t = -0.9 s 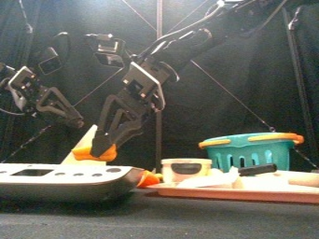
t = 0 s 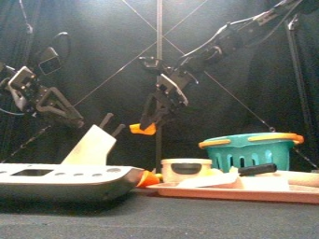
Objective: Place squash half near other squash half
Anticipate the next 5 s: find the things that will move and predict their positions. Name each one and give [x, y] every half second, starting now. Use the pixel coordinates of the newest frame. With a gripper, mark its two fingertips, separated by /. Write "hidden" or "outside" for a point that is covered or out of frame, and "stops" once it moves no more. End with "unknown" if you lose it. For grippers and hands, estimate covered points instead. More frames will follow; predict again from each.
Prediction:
orange squash half: [143, 129] [149, 145] [155, 160] [161, 176] stops
left gripper: [83, 122]/[80, 126] [83, 122]/[80, 127] [83, 122]/[80, 127] [83, 123]/[80, 127] [83, 123]/[80, 127] [83, 123]/[80, 127] [83, 123]/[80, 127] [83, 123]/[80, 127] [83, 122]/[80, 127] [85, 122]/[81, 126] [82, 133]/[78, 136]
right gripper: [142, 129]/[150, 127] [149, 144]/[156, 142] [156, 159]/[163, 158] [162, 174]/[169, 173] [162, 176]/[169, 175] [161, 176]/[172, 177] [162, 176]/[173, 176] [156, 157]/[167, 157] [142, 142]/[154, 143] [132, 138]/[144, 140] [126, 139]/[137, 142]

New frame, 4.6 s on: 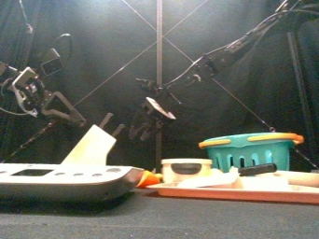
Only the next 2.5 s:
left gripper: [86, 122]/[82, 126] [81, 136]/[77, 138] [77, 151]/[73, 151] [78, 156]/[74, 155] [79, 155]/[76, 154] [80, 154]/[78, 153]
right gripper: [131, 138]/[143, 140] [125, 140]/[135, 143] [119, 141]/[128, 146] [115, 140]/[123, 145] [112, 139]/[121, 146] [111, 141]/[120, 153]

